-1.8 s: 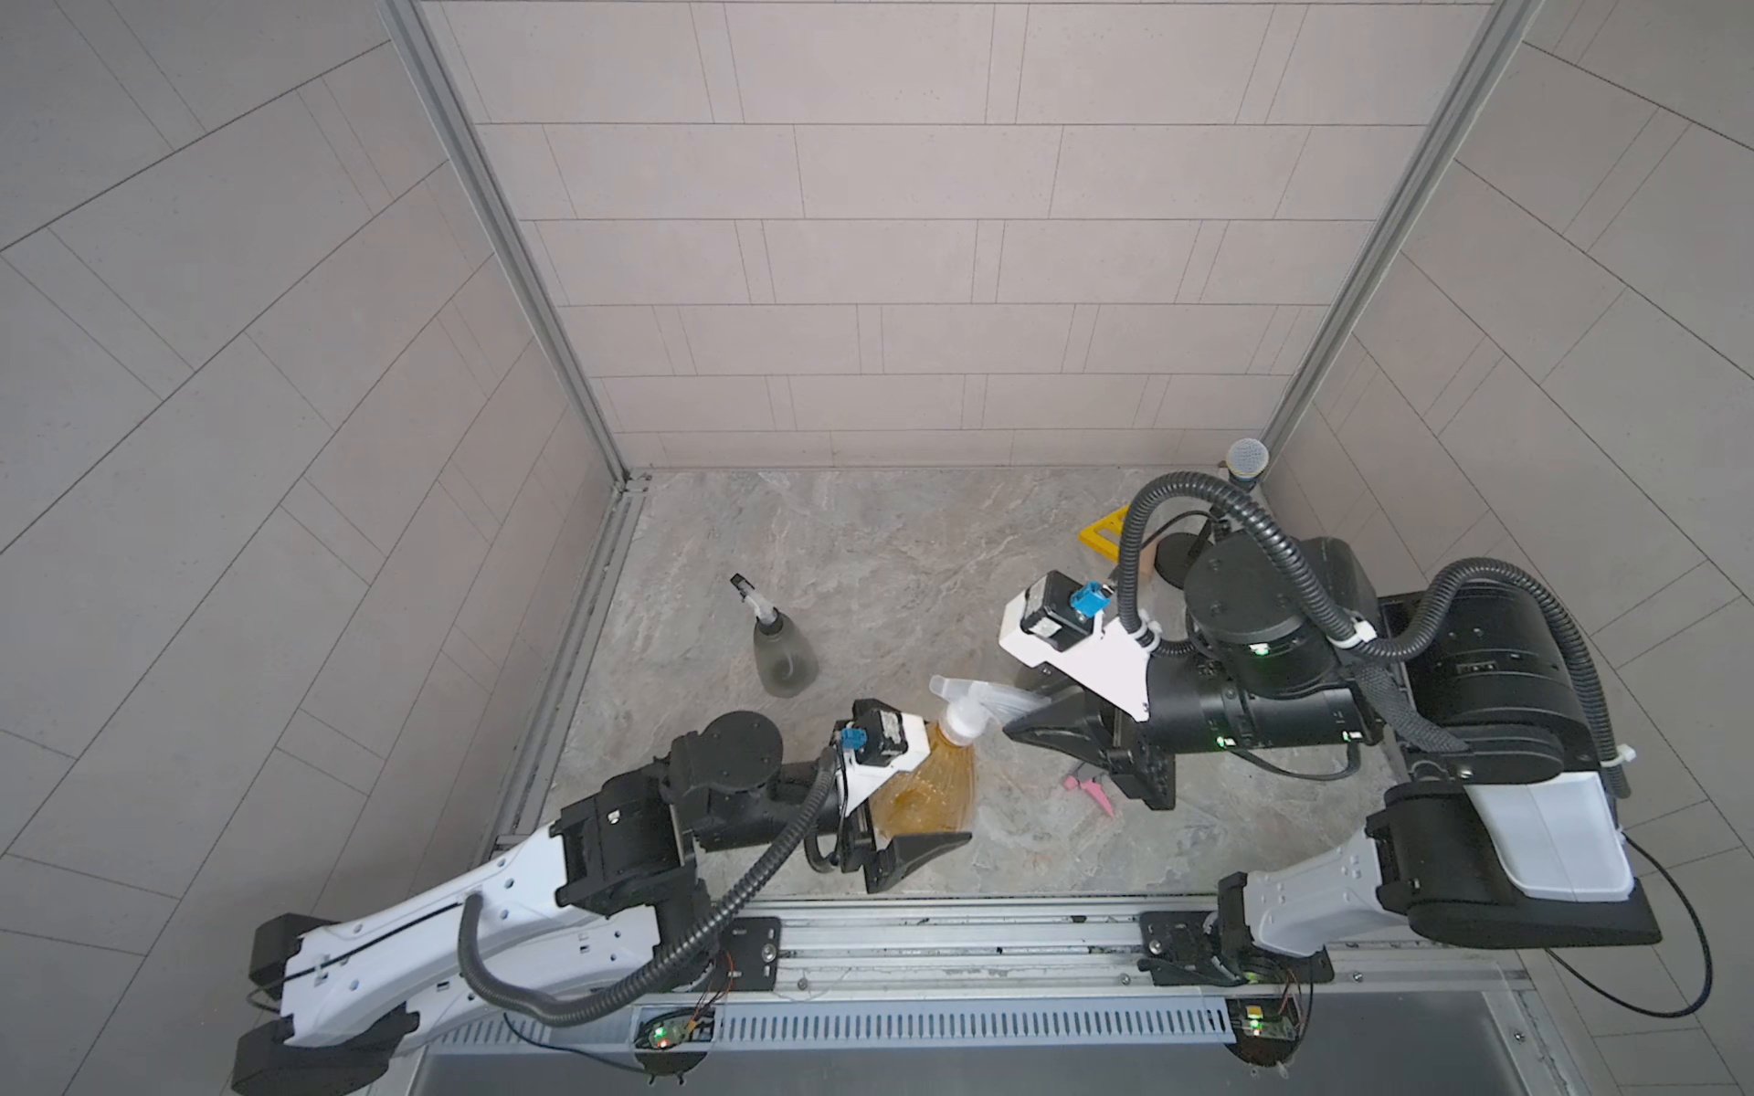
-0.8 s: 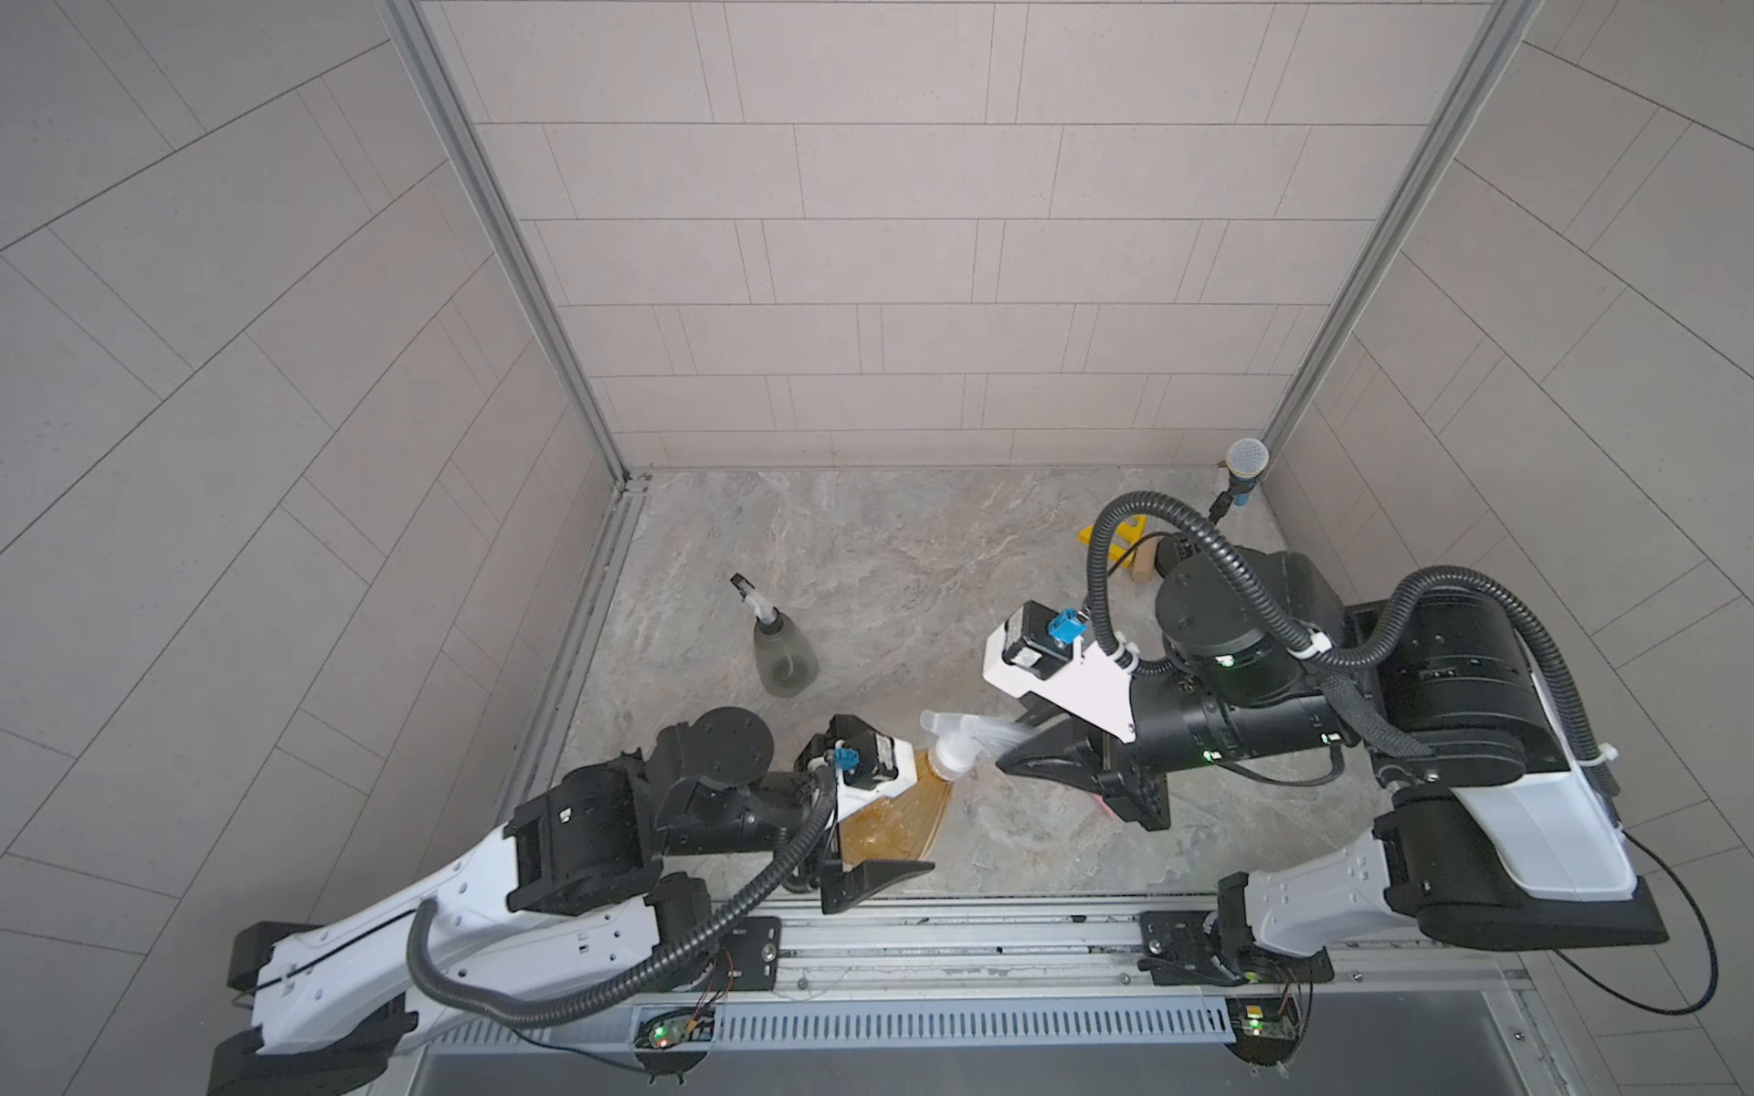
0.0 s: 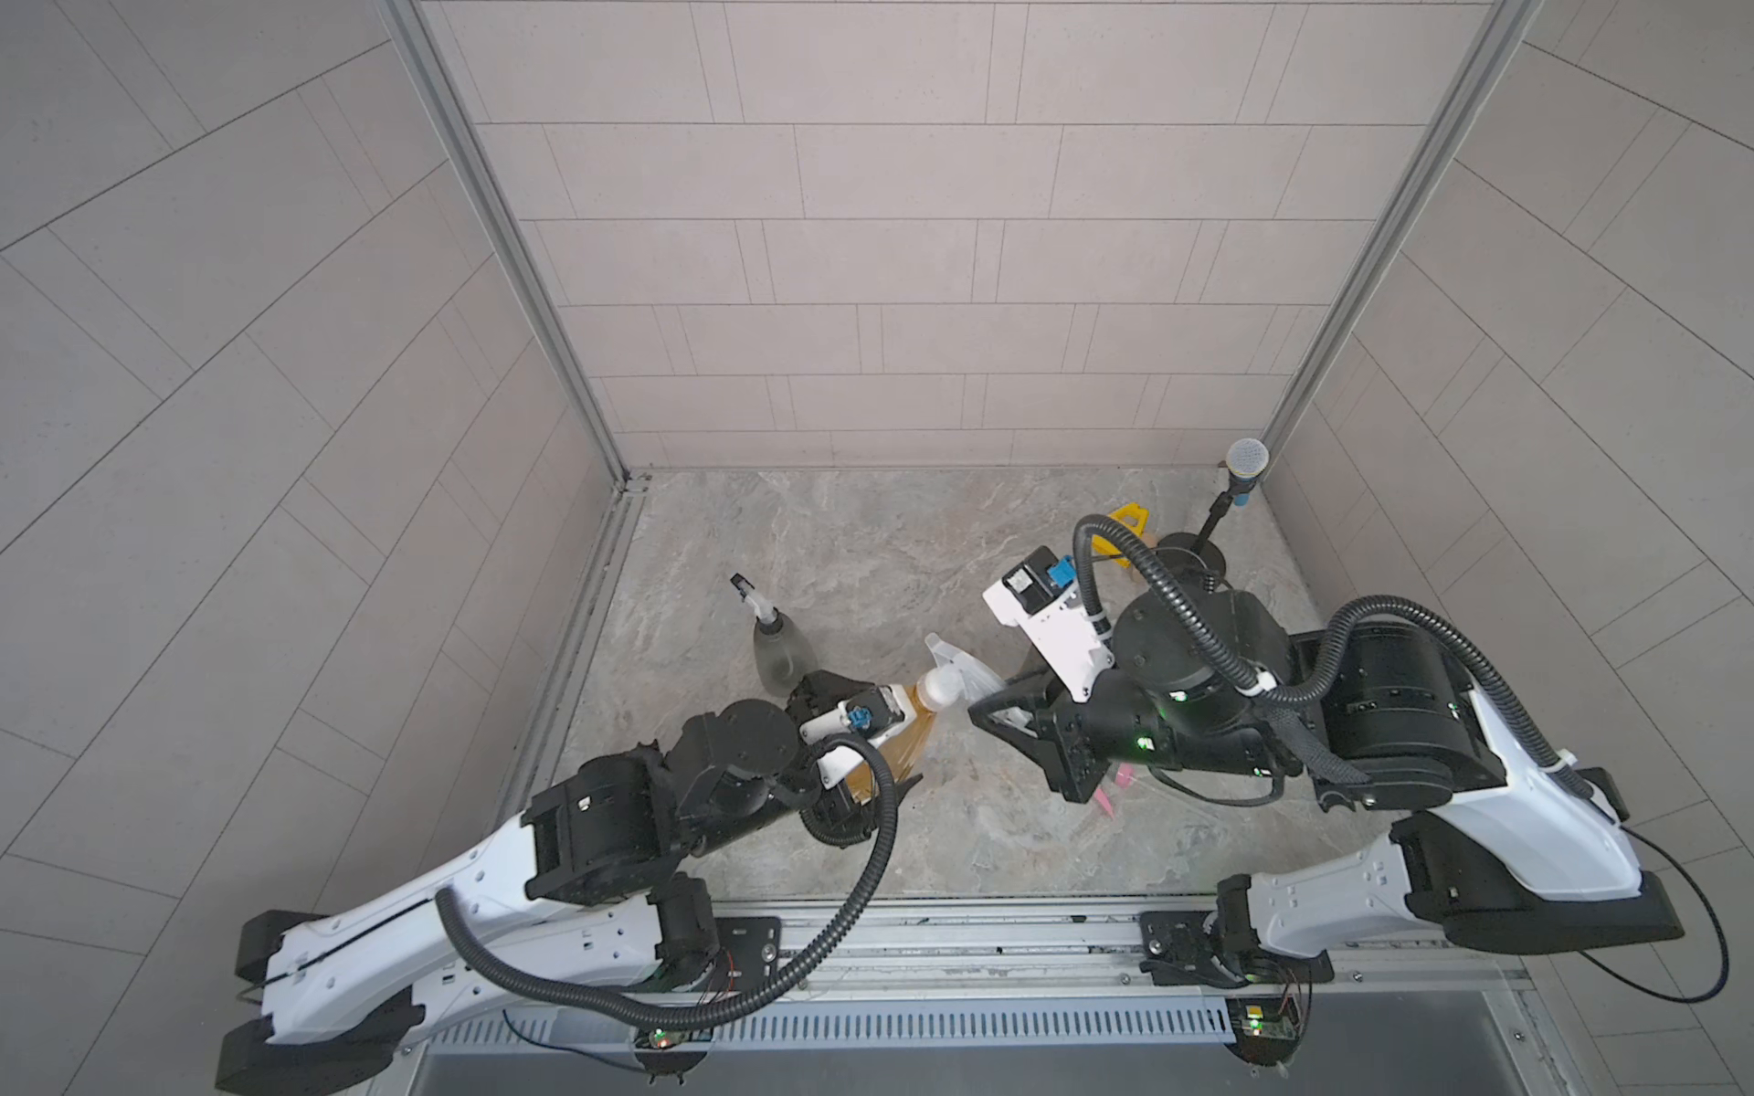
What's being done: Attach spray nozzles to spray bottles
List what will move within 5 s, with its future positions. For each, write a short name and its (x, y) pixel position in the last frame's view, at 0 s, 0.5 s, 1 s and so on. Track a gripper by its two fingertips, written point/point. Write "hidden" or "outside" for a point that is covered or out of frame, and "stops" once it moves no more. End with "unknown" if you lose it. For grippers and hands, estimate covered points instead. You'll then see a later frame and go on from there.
amber translucent bottle: (880, 751) (872, 723) (876, 723) (873, 712) (869, 723) (893, 767) (918, 797) (927, 827) (927, 824) (920, 785) (912, 777)
white spray nozzle: (965, 677) (948, 647) (946, 642) (917, 628) (873, 644) (869, 704) (899, 734) (908, 757) (905, 753) (911, 716) (900, 703)
left gripper: (924, 775)/(858, 699) (915, 748)/(847, 677) (934, 743)/(861, 670) (926, 736)/(857, 664) (928, 741)/(857, 676) (948, 814)/(899, 715) (965, 866)/(929, 737) (967, 889)/(940, 760) (968, 882)/(941, 756) (972, 825)/(922, 721) (966, 818)/(914, 716)
right gripper: (968, 710)/(981, 688) (943, 680)/(956, 663) (911, 693)/(936, 663) (915, 718)/(965, 654) (1021, 708)/(1058, 639) (965, 737)/(992, 652) (937, 792)/(943, 685) (919, 776)/(931, 708) (911, 760)/(929, 708) (916, 723)/(947, 683) (931, 729)/(951, 668)

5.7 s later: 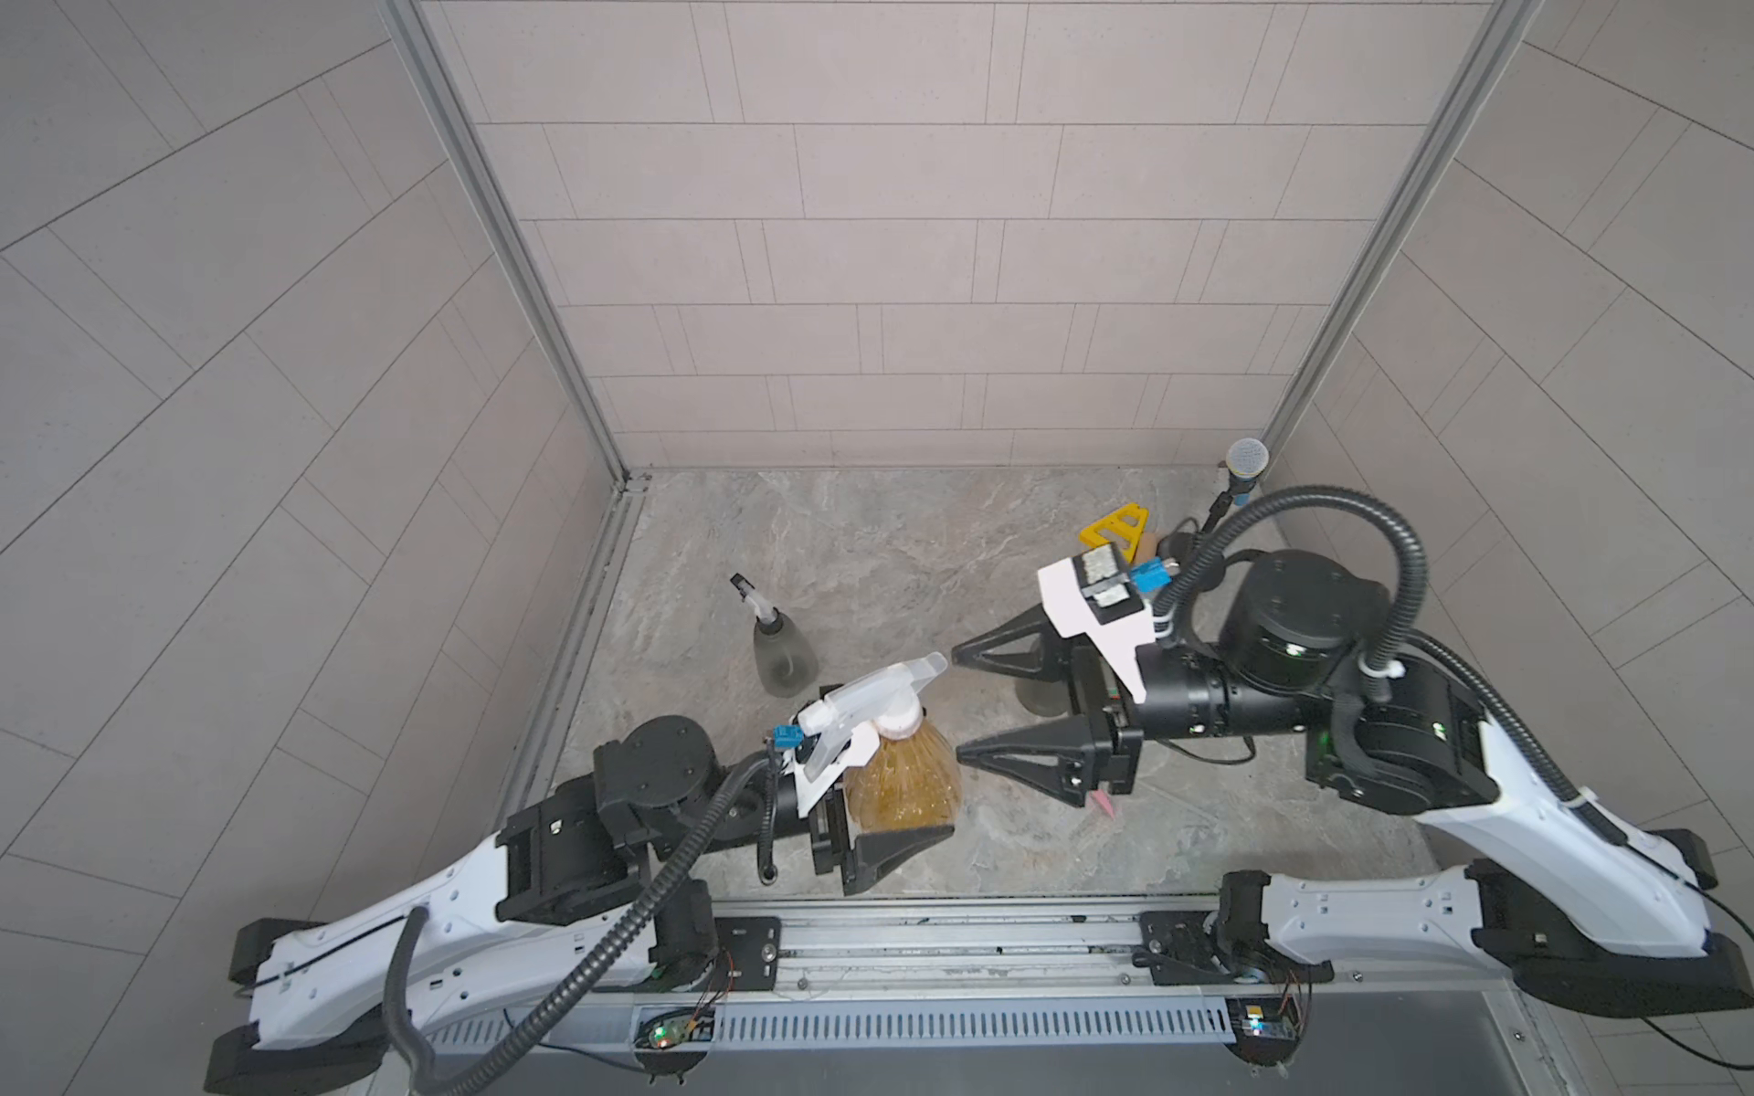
white spray nozzle: (877, 696) (893, 704) (895, 705) (903, 707) (918, 708) (918, 697) (918, 686) stops
right gripper: (954, 753)/(951, 652) (915, 764)/(907, 677) (911, 751)/(908, 681) (907, 739)/(913, 688) (914, 736)/(927, 690) (907, 729)/(929, 685) (900, 722)/(931, 680) (899, 722)/(928, 673) (906, 731)/(917, 664) stops

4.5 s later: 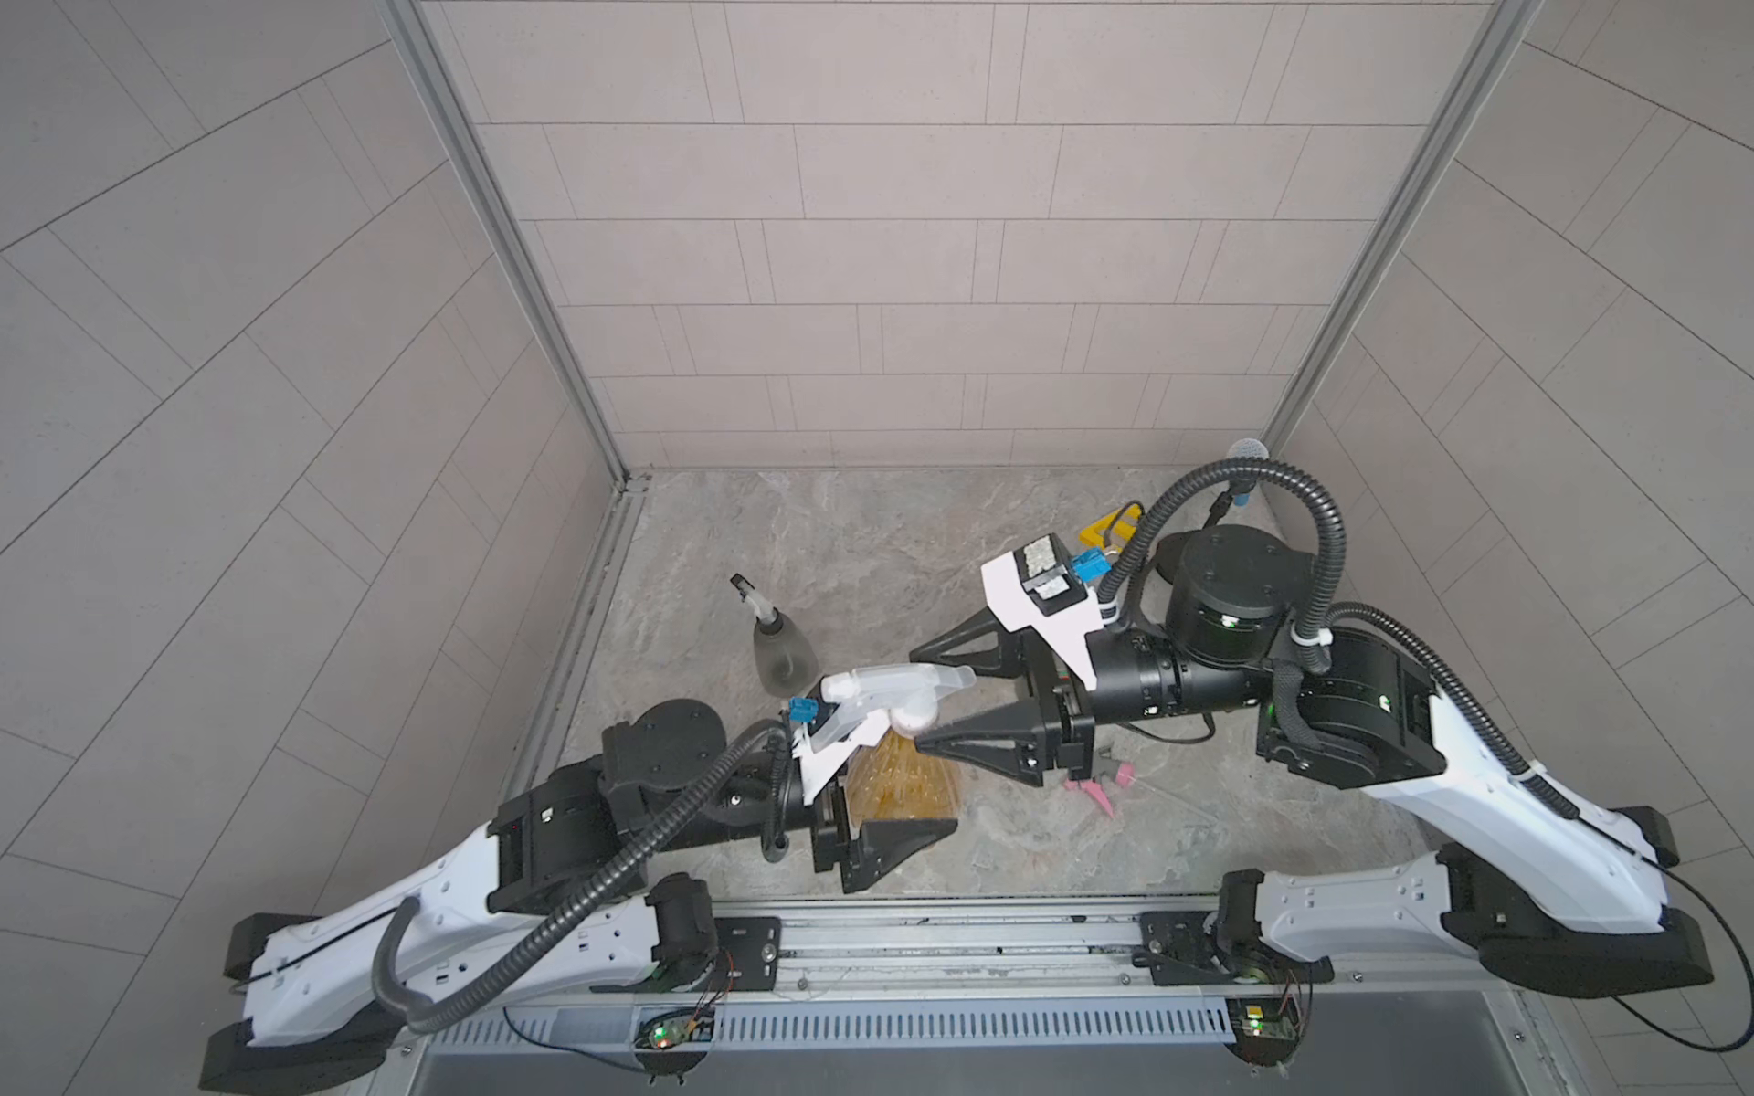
right gripper: (913, 740)/(907, 655) (904, 734)/(913, 667) (896, 729)/(918, 680) (888, 729)/(924, 682) (937, 699)/(954, 619) (907, 748)/(904, 666) (902, 736)/(904, 673) (898, 728)/(911, 678) (912, 717)/(935, 662) (952, 694)/(970, 618) (933, 716)/(941, 640)

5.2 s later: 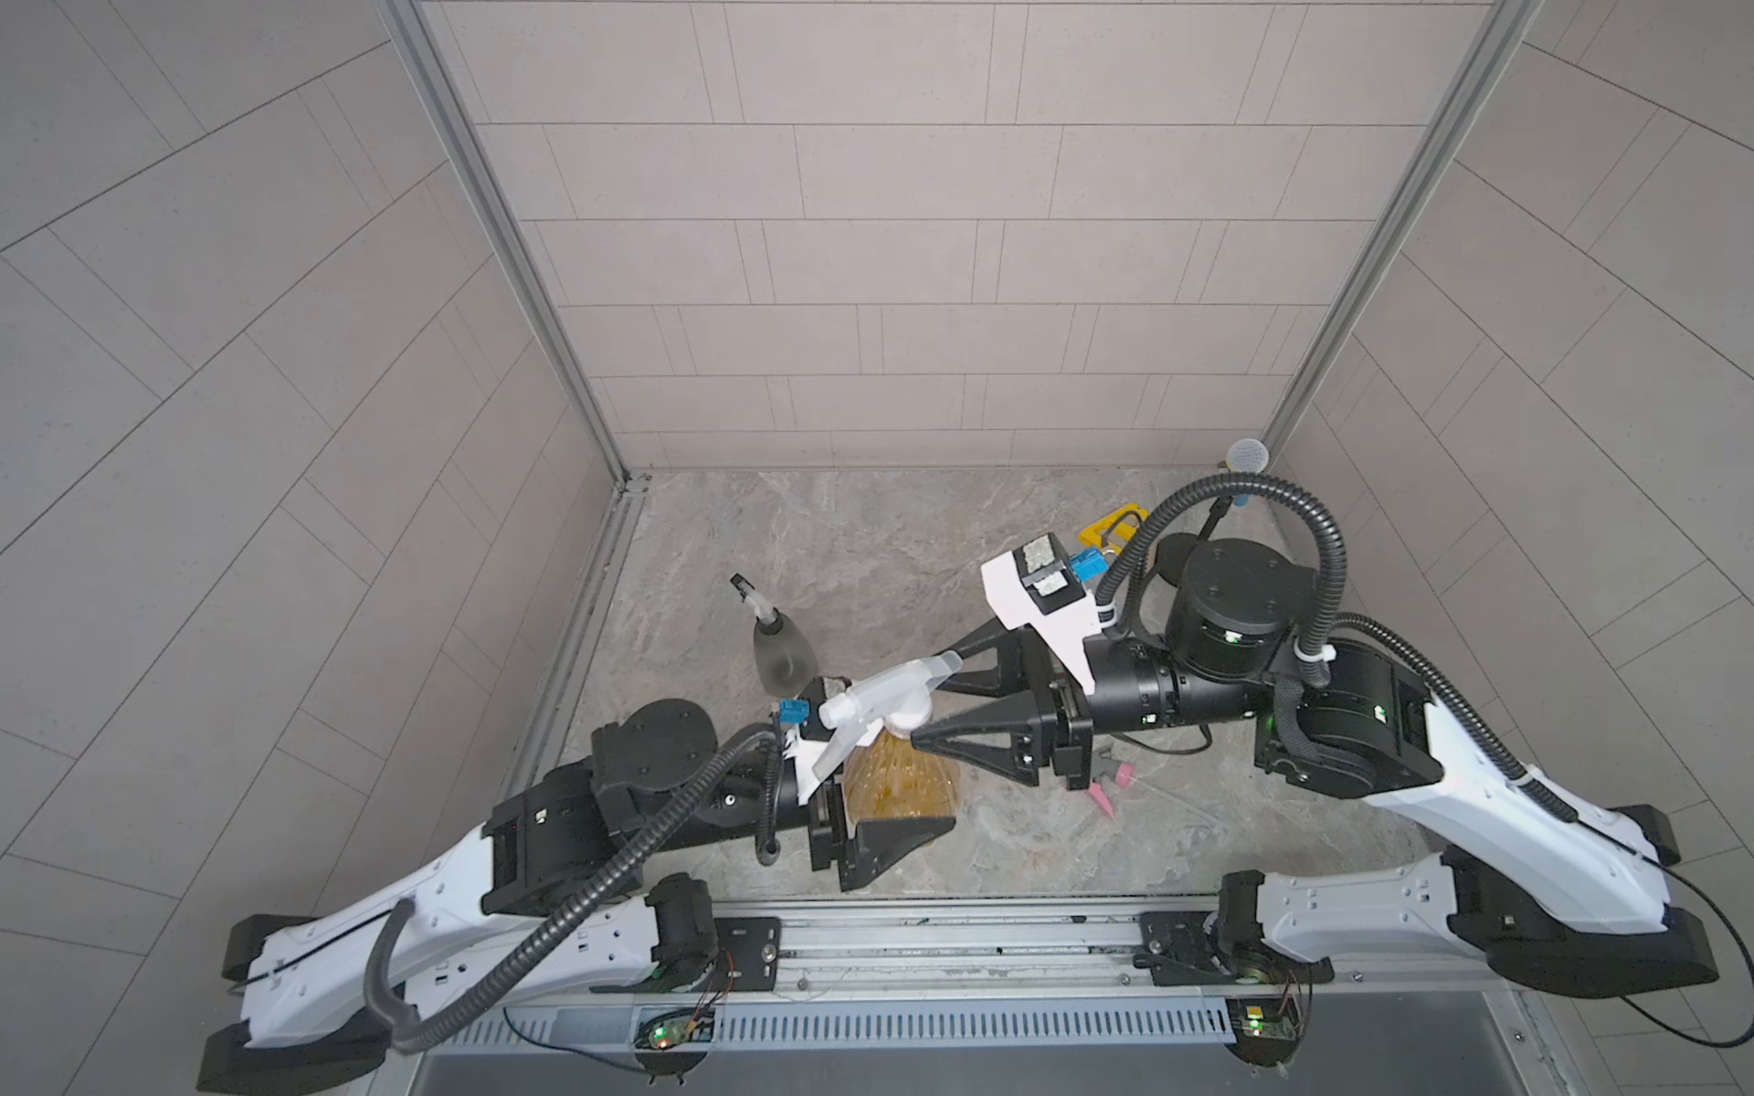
amber translucent bottle: (899, 778) (899, 771) (899, 763) (900, 766) (904, 792) (907, 818) (912, 817) (913, 810) (905, 783) (898, 759) (896, 759)
white spray nozzle: (891, 696) (897, 690) (903, 683) (905, 687) (899, 713) (896, 736) (903, 733) (902, 725) (908, 703) (910, 683) (899, 685)
left gripper: (956, 822)/(904, 718) (956, 809)/(901, 711) (956, 797)/(898, 703) (958, 800)/(899, 705) (957, 838)/(910, 729) (954, 873)/(918, 753) (958, 872)/(923, 751) (959, 865)/(921, 746) (959, 829)/(910, 722) (955, 794)/(897, 700) (954, 795)/(896, 701)
right gripper: (910, 737)/(913, 666) (905, 733)/(921, 671) (899, 729)/(929, 676) (932, 725)/(960, 659) (964, 751)/(962, 657) (927, 794)/(908, 703) (915, 784)/(909, 709) (911, 770)/(910, 710) (904, 741)/(926, 696) (901, 744)/(937, 685) (968, 726)/(989, 633)

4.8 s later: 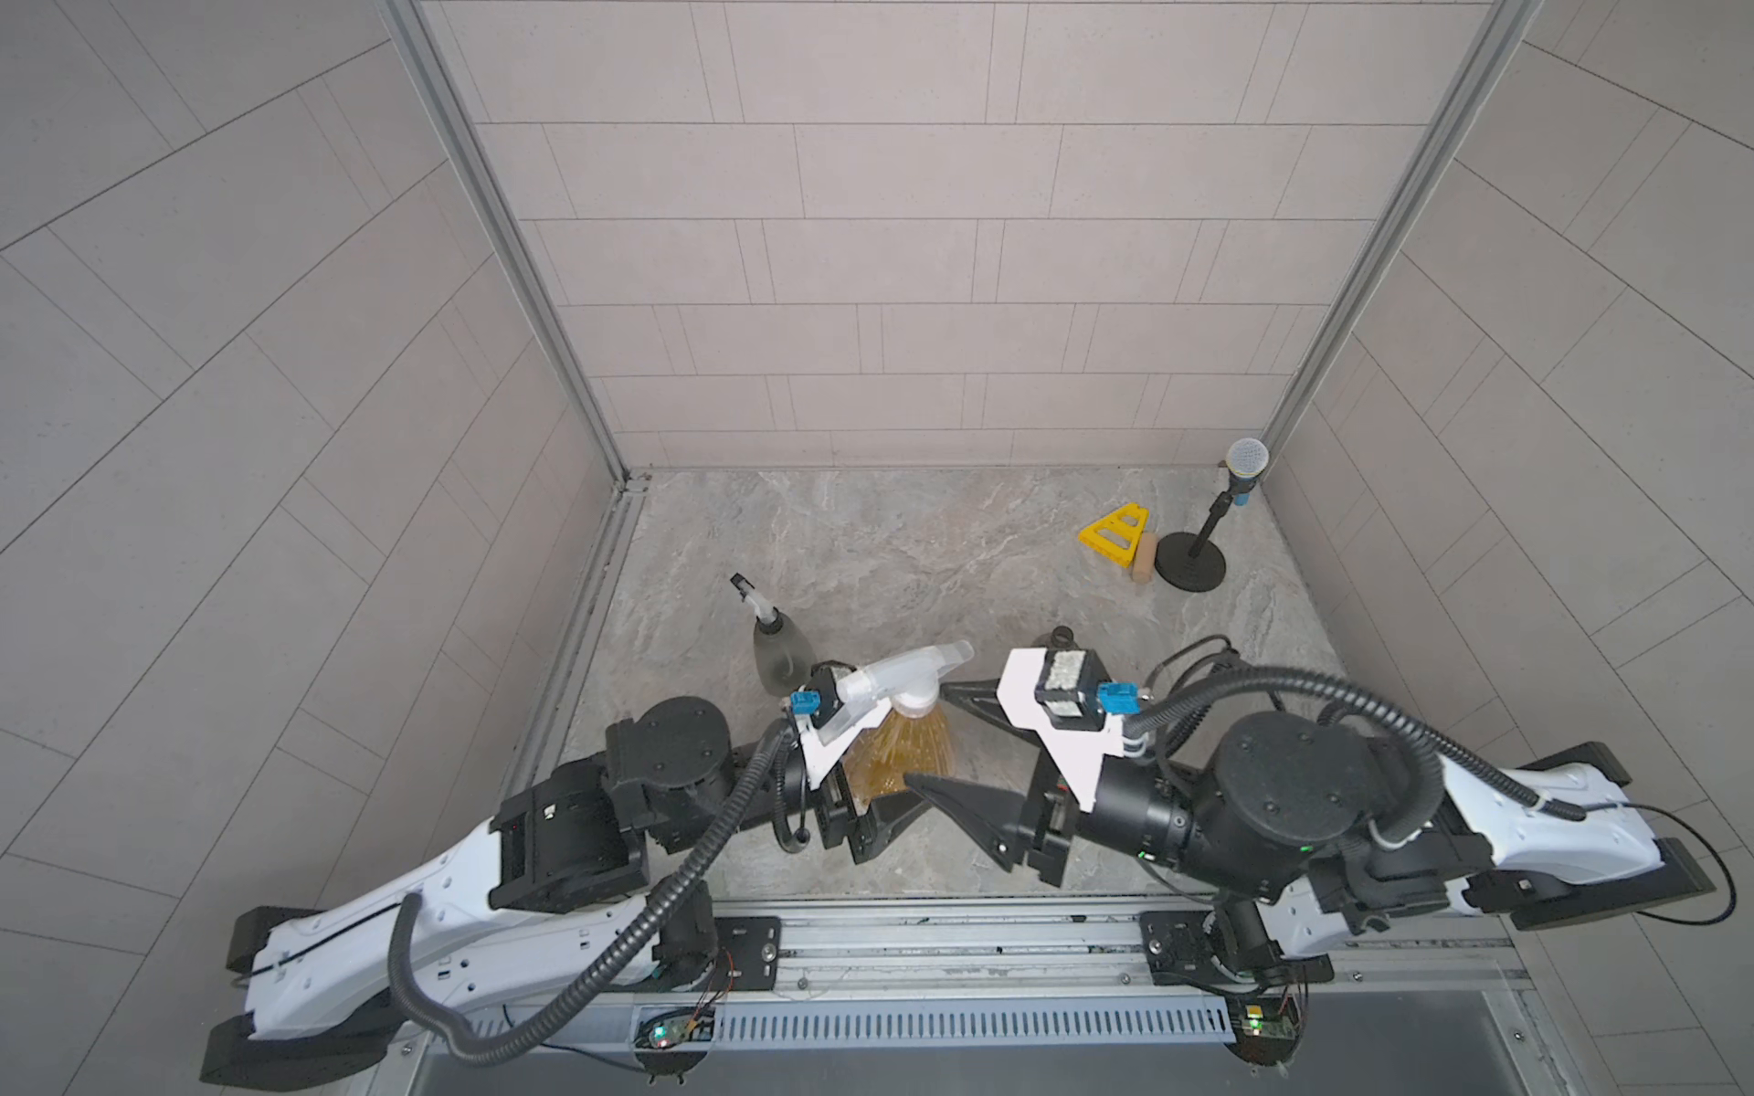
amber translucent bottle: (896, 751) (898, 779) (898, 788) (896, 782) (893, 775) (878, 760) (863, 745) (874, 763) (878, 770) (880, 767) (874, 755)
white spray nozzle: (907, 677) (899, 701) (900, 711) (901, 707) (902, 704) (883, 686) (863, 669) (862, 690) (863, 693) (867, 686) (869, 666)
left gripper: (948, 781)/(891, 693) (954, 818)/(901, 716) (952, 829)/(902, 723) (950, 821)/(899, 718) (948, 814)/(896, 712) (936, 795)/(878, 701) (924, 775)/(861, 690) (931, 804)/(877, 706) (935, 814)/(882, 712) (936, 809)/(882, 709) (932, 790)/(873, 698)
right gripper: (904, 778)/(937, 685) (933, 744)/(938, 658) (908, 752)/(909, 679) (905, 746)/(916, 688) (902, 740)/(924, 696) (909, 753)/(935, 685) (915, 767)/(946, 674) (925, 737)/(941, 631) (863, 750)/(873, 661) (868, 724)/(882, 666) (864, 701)/(893, 658)

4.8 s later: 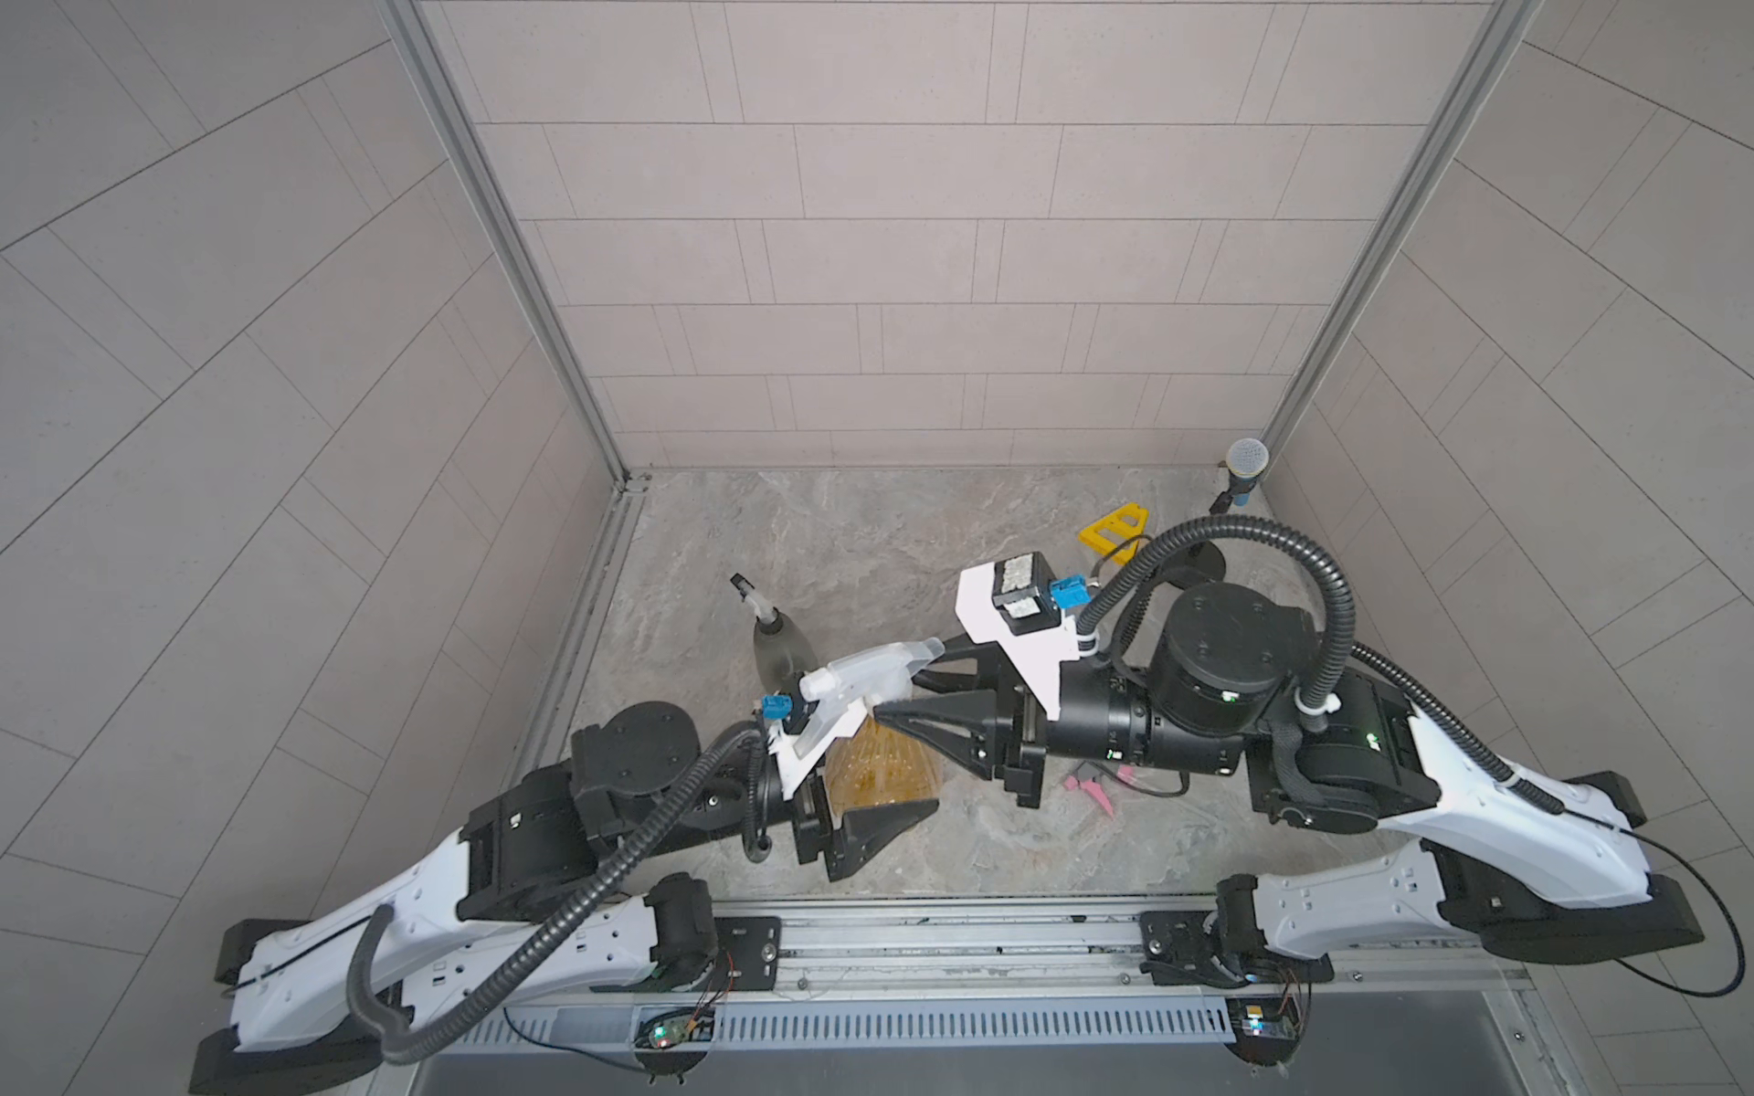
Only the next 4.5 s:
amber translucent bottle: (880, 762) (866, 746) (868, 751) (878, 800) (880, 814) (877, 810) (870, 777) (870, 757) (880, 772) (880, 804)
white spray nozzle: (872, 674) (865, 653) (861, 673) (867, 723) (869, 736) (870, 732) (870, 692) (874, 668) (885, 694) (886, 727)
left gripper: (937, 803)/(882, 704) (924, 771)/(860, 688) (927, 786)/(866, 696) (929, 849)/(886, 736) (929, 868)/(892, 748) (929, 862)/(889, 745) (926, 811)/(873, 715) (927, 781)/(867, 697) (936, 808)/(882, 712) (935, 853)/(892, 739)
right gripper: (872, 712)/(893, 666) (853, 683)/(893, 645) (915, 727)/(942, 648) (901, 770)/(899, 684) (887, 780)/(888, 706) (881, 775)/(893, 711) (870, 729)/(899, 681) (901, 693)/(935, 638) (1002, 707)/(1019, 597) (910, 773)/(913, 655)

